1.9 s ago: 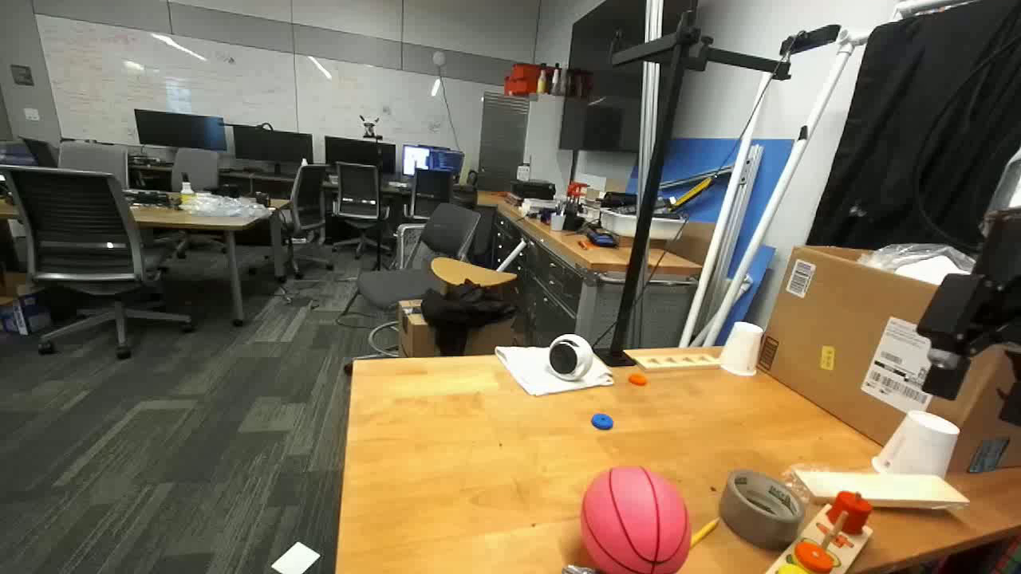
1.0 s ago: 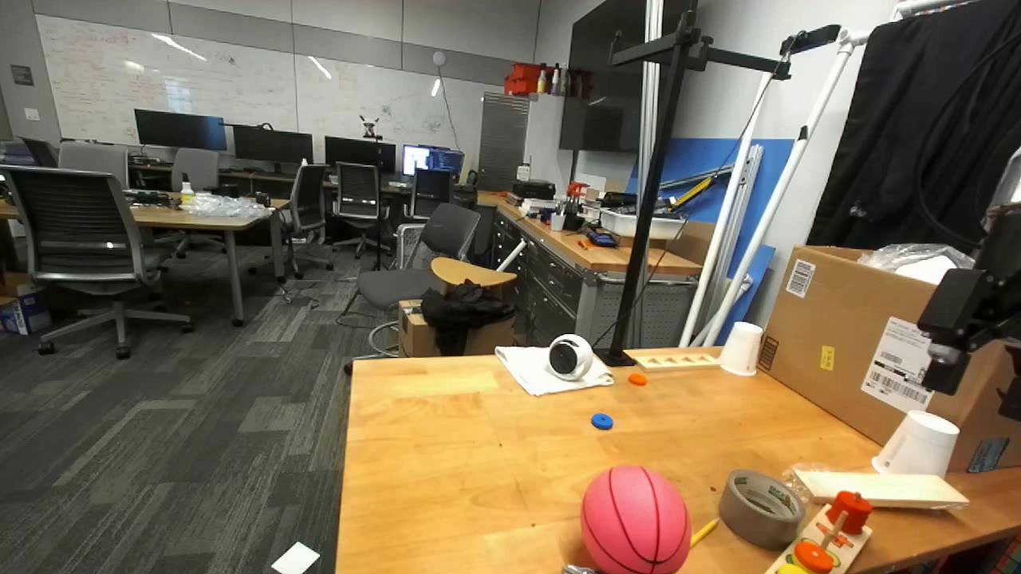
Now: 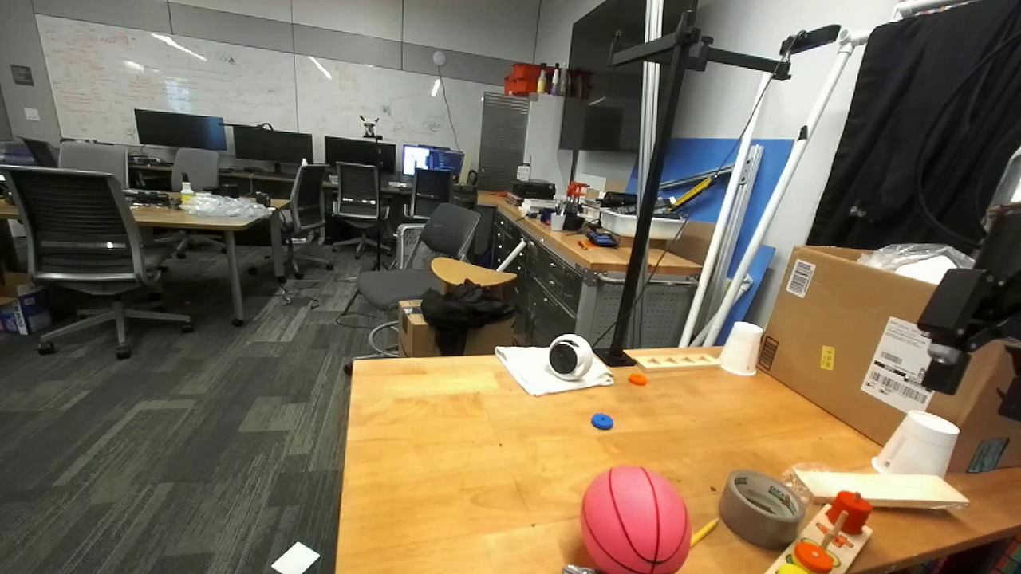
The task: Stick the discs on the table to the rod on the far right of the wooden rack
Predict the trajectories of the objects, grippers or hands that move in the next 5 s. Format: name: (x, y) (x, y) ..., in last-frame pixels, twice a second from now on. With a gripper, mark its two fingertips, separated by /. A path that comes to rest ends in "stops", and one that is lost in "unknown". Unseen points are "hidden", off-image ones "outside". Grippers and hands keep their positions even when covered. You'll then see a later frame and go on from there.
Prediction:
gripper: (1015, 418)/(943, 394) (979, 408)/(916, 392) (819, 366)/(773, 372) (699, 373)/(669, 399) (649, 369)/(635, 406) (641, 354)/(627, 382) (631, 360)/(612, 381) (630, 360)/(611, 380) (629, 362)/(610, 383) (603, 359)/(588, 386) (613, 384)/(599, 412)

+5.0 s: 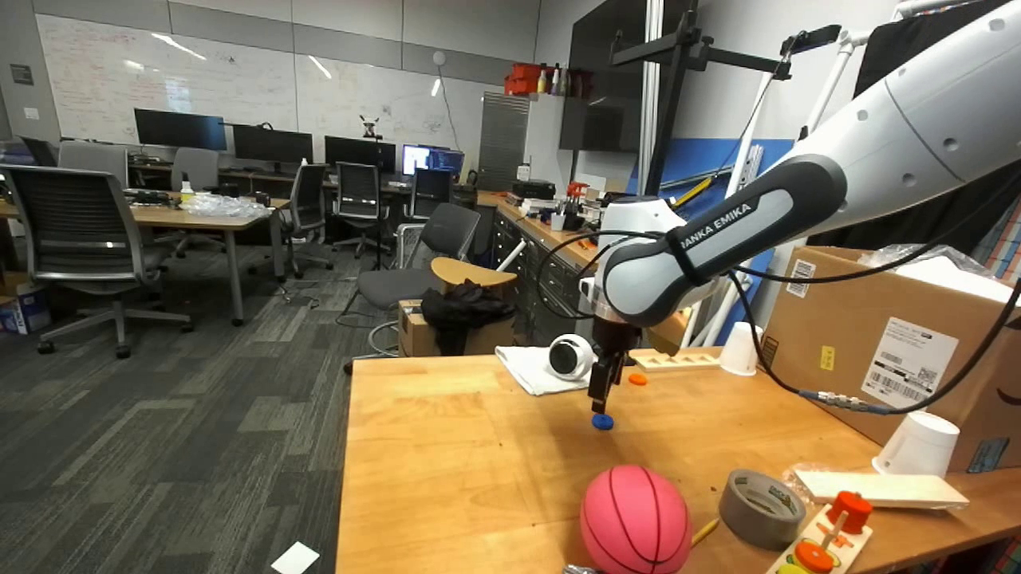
gripper: (613, 384)/(599, 412) (613, 414)/(599, 441) (610, 417)/(596, 443) (604, 421)/(596, 434) (605, 418)/(597, 432) (623, 404)/(615, 417) (625, 403)/(617, 416) (609, 402)/(598, 418) (613, 404)/(596, 428) (613, 417)/(601, 433) (608, 418)/(600, 429)

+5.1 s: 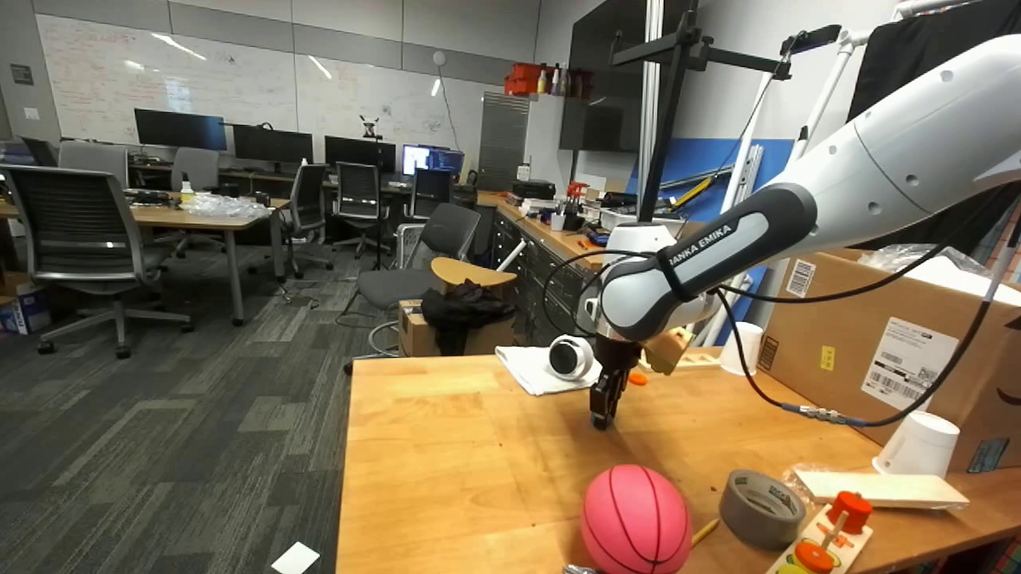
blue disc: (603, 419) (631, 388) (662, 382) (704, 393) (770, 419) (839, 464) (857, 483) (862, 496) stops
gripper: (609, 416)/(601, 427) (635, 380)/(628, 391) (667, 377)/(660, 389) (710, 383)/(702, 396) (775, 414)/(766, 429) (853, 457)/(843, 473) (865, 474)/(854, 490) (880, 494)/(869, 512) (870, 485)/(859, 501) (874, 485)/(862, 501) (866, 485)/(853, 500)

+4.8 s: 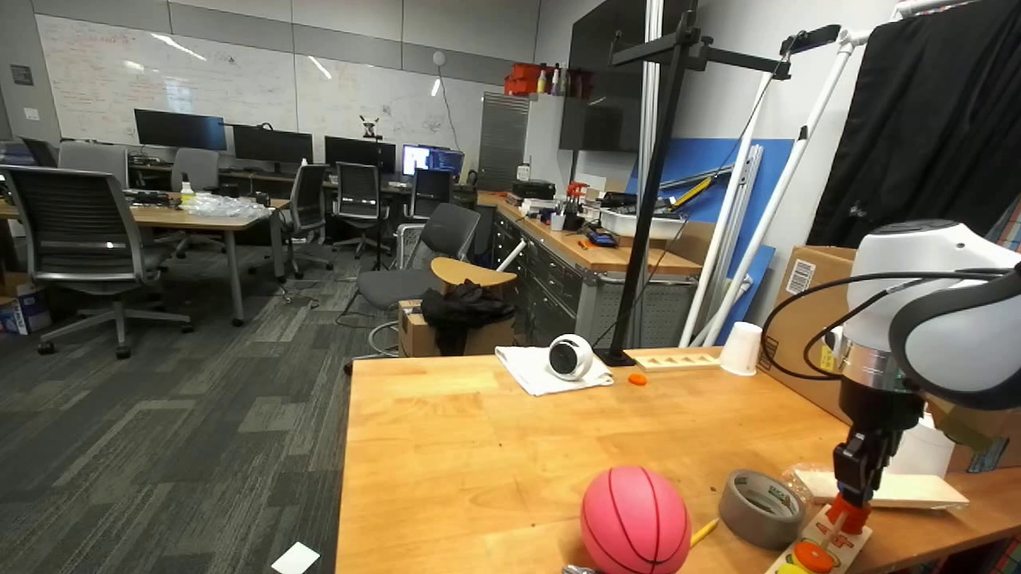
gripper: (867, 485)/(854, 500) (867, 485)/(853, 500) (869, 485)/(855, 500) (873, 486)/(859, 500) (874, 486)/(860, 500) (873, 481)/(859, 495) (879, 482)/(865, 496) (883, 488)/(869, 502) stops

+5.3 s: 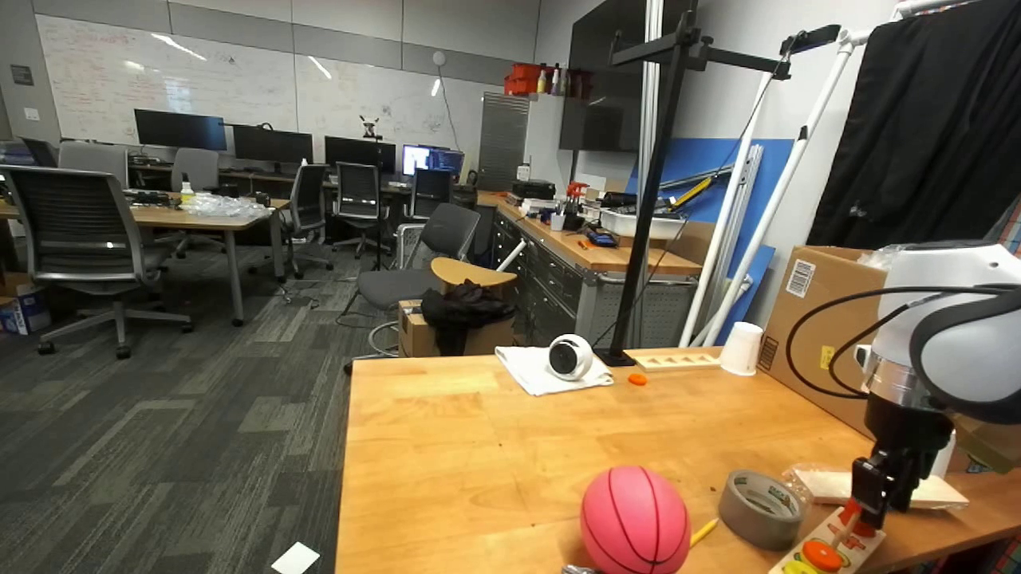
gripper: (894, 507)/(873, 522) (895, 505)/(858, 530) (847, 435)/(816, 463) (776, 404)/(751, 435) (700, 378)/(680, 407) (664, 371)/(646, 394) (651, 362)/(631, 381) (663, 367)/(641, 383) (657, 377)/(632, 389) (650, 379)/(633, 386) (648, 379)/(635, 385)

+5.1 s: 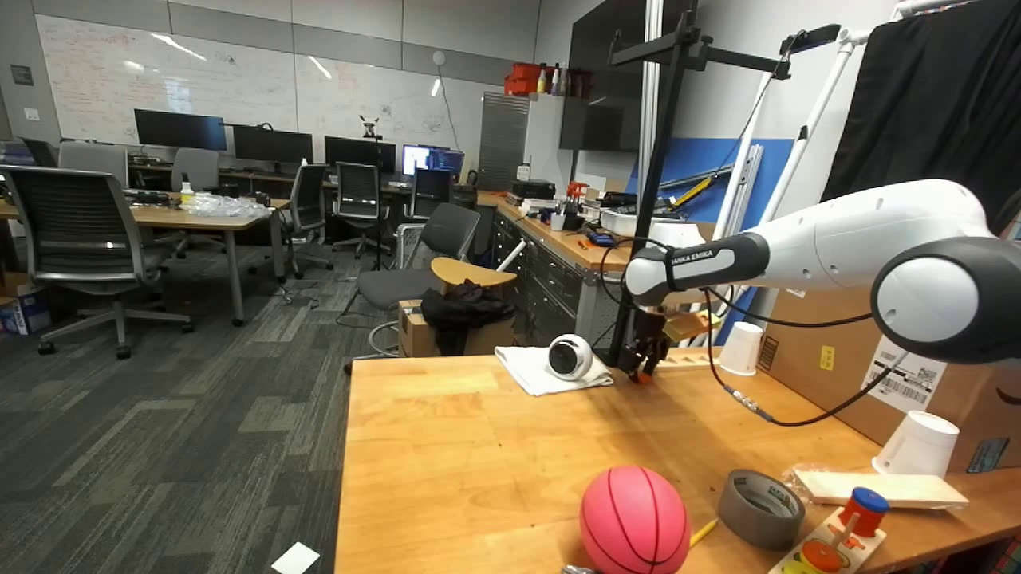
gripper: (647, 379)/(635, 385) (645, 378)/(633, 384) (643, 370)/(630, 375) (632, 357)/(623, 363) (654, 361)/(633, 377) (662, 370)/(639, 387) (674, 368)/(649, 382) (657, 369)/(630, 380) (647, 371)/(619, 383) stops

